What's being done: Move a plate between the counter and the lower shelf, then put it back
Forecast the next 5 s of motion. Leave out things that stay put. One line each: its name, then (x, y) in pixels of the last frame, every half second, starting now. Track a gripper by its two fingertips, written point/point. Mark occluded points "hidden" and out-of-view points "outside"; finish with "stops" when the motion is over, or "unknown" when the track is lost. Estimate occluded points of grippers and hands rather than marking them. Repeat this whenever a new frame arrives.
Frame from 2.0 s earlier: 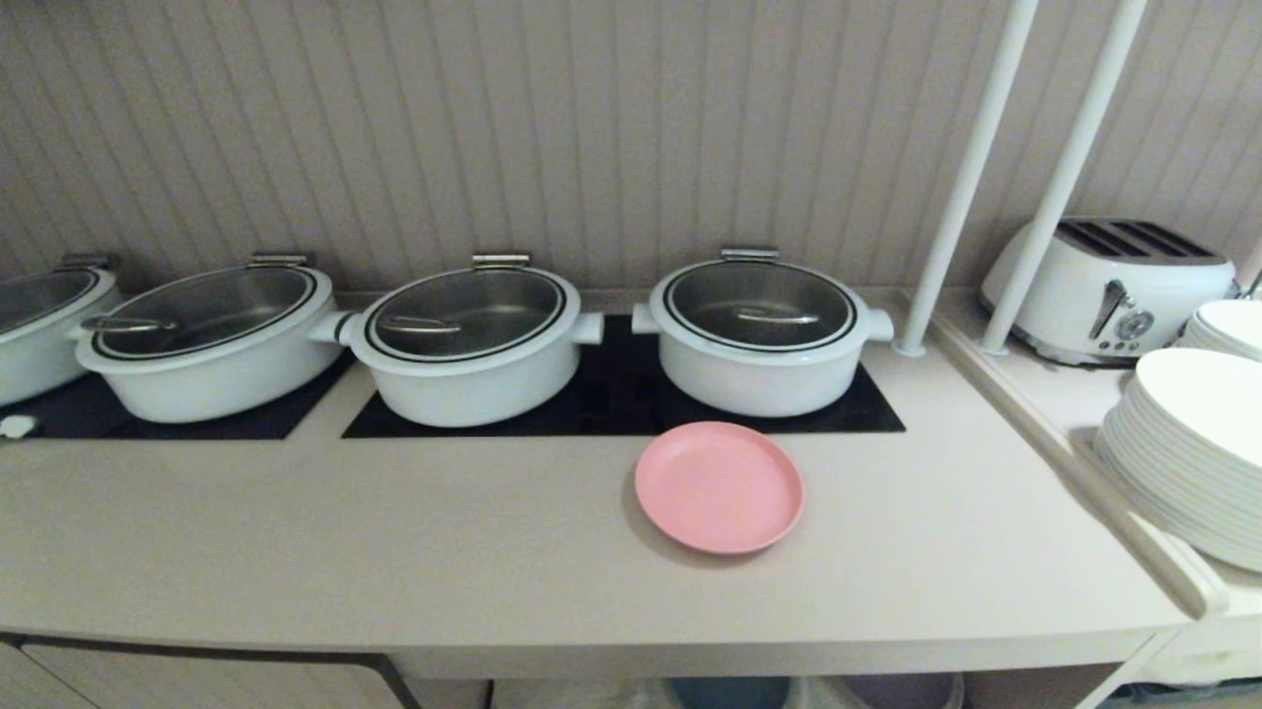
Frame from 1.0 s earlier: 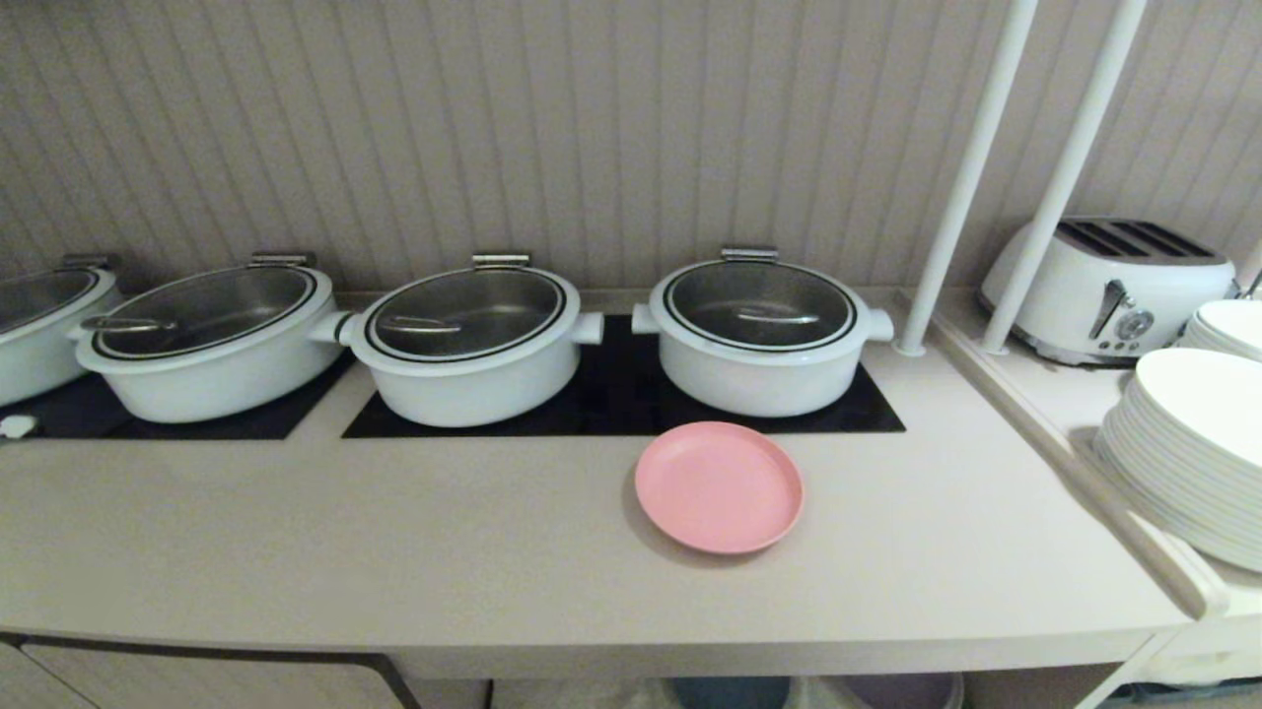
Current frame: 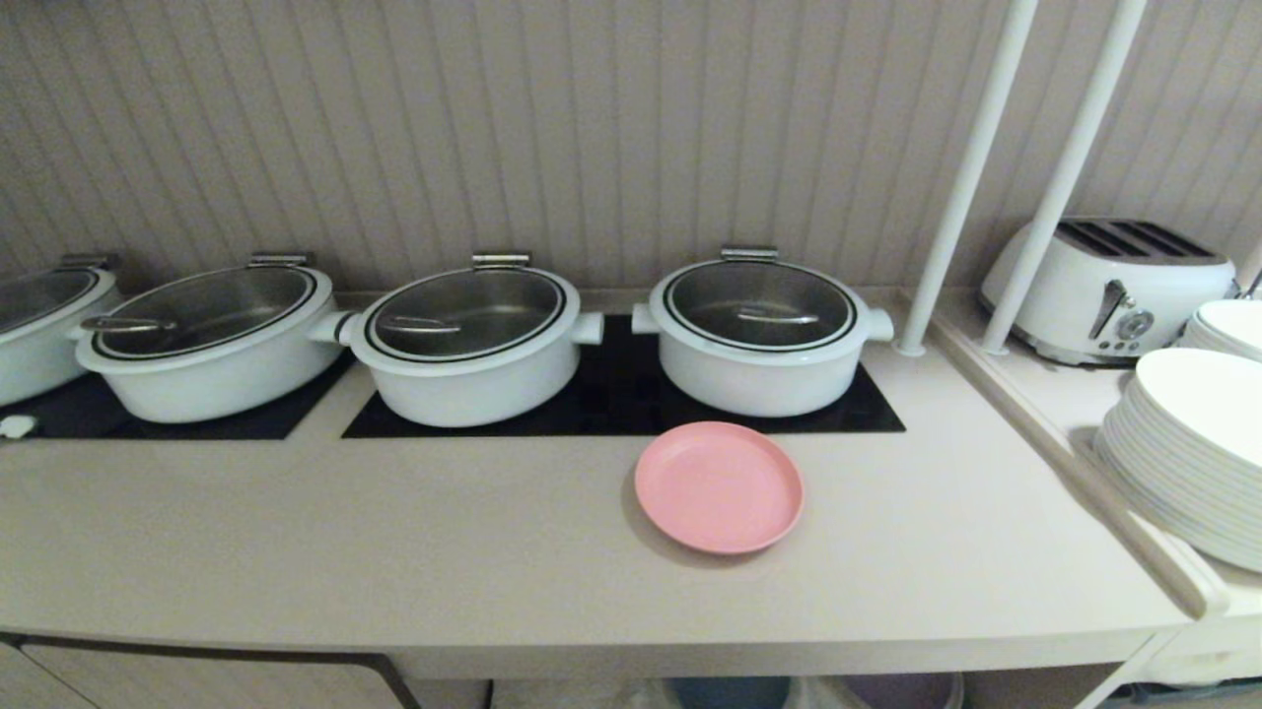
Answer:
robot's right gripper: outside outside outside (1164, 507)/(1167, 505) (1056, 542)/(1058, 540) (934, 526)/(936, 525) (863, 502)/(866, 501) (822, 502)/(825, 501) (804, 491)/(807, 490) (791, 486)/(840, 481) (775, 488)/(846, 481)

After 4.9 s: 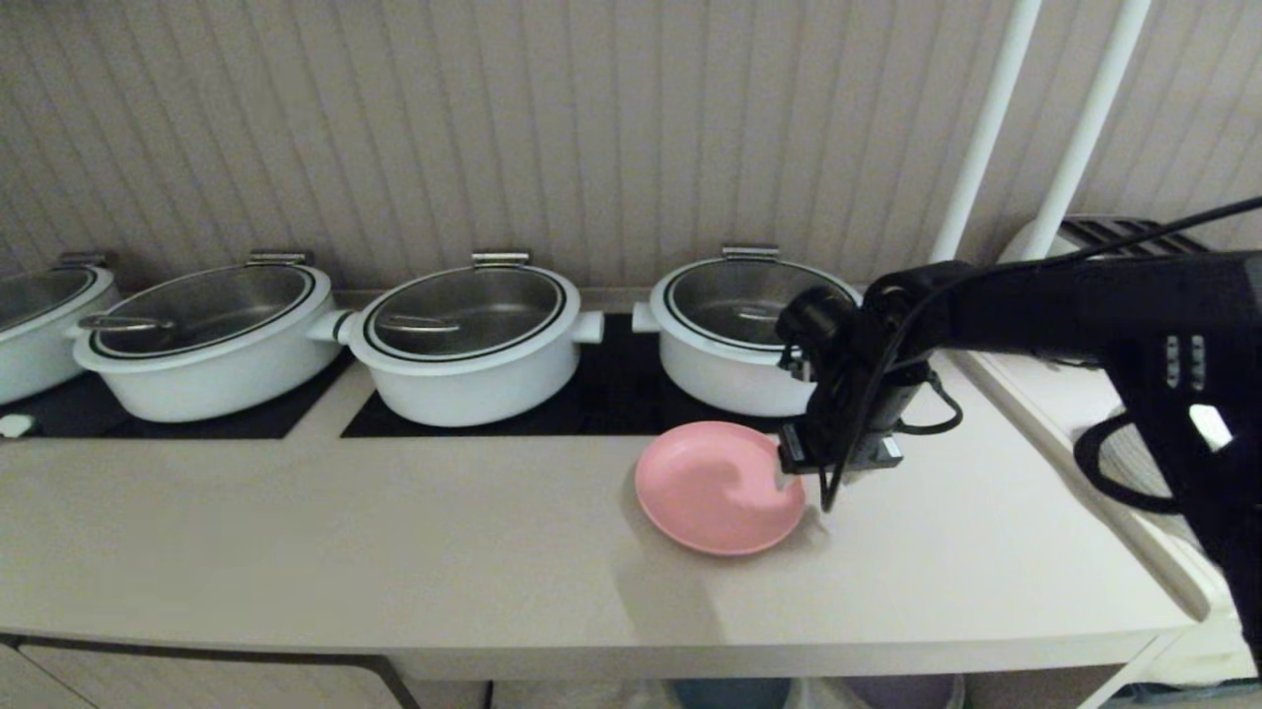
pink plate: (720, 486) (720, 486) (720, 486) (718, 488) (708, 496) (713, 500) (726, 496) (738, 490) (755, 490) (780, 503) (818, 530)
robot's right gripper: (782, 489)/(849, 482) (761, 492)/(837, 489) (745, 489)/(824, 490) (751, 491)/(817, 492) (785, 493)/(788, 493) (793, 493)/(796, 493) (807, 488)/(810, 489) (820, 488)/(824, 488) (837, 486)/(840, 486) (858, 492)/(862, 493) (915, 524)/(919, 525)

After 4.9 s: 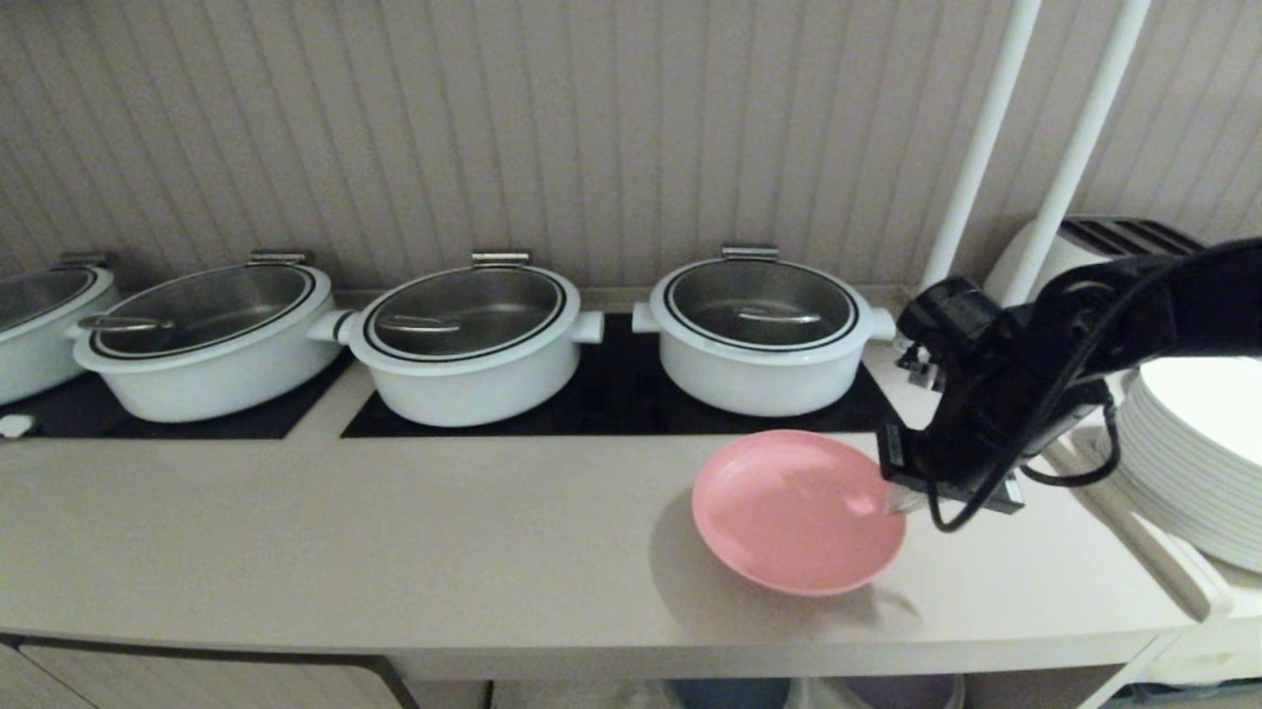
pink plate: (799, 512) (871, 579) (943, 647) (981, 690) (1003, 707) (1008, 707) (1009, 707) (1010, 707) (1006, 707) stops
robot's right gripper: (895, 512)/(899, 513) (978, 570)/(982, 571) (1067, 648)/(1072, 648) outside outside outside outside outside outside outside outside

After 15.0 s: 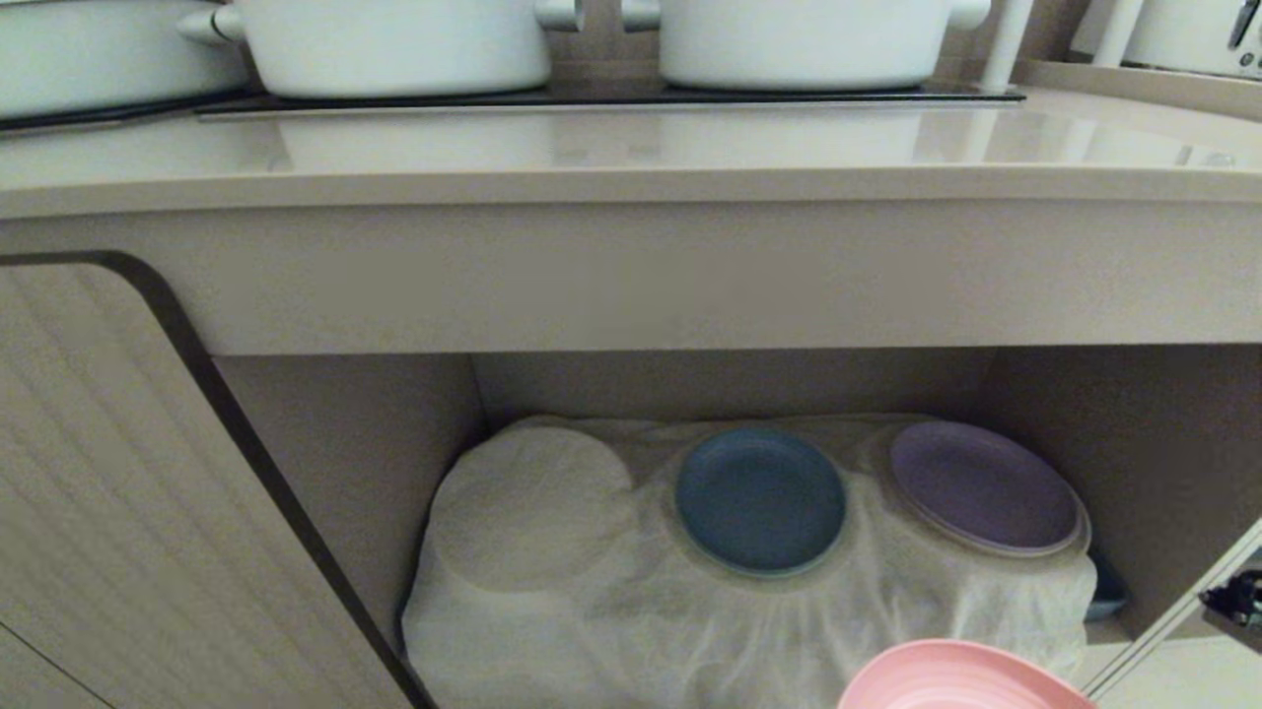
pink plate: (992, 707) (992, 707) (992, 707) (992, 707) (987, 707) (956, 707) (908, 695) (862, 656) (826, 602) (793, 548) (766, 507)
robot's right gripper: outside outside outside outside outside outside outside (982, 688)/(986, 689) (925, 614)/(928, 616) (886, 561)/(889, 562) (848, 519)/(850, 520)

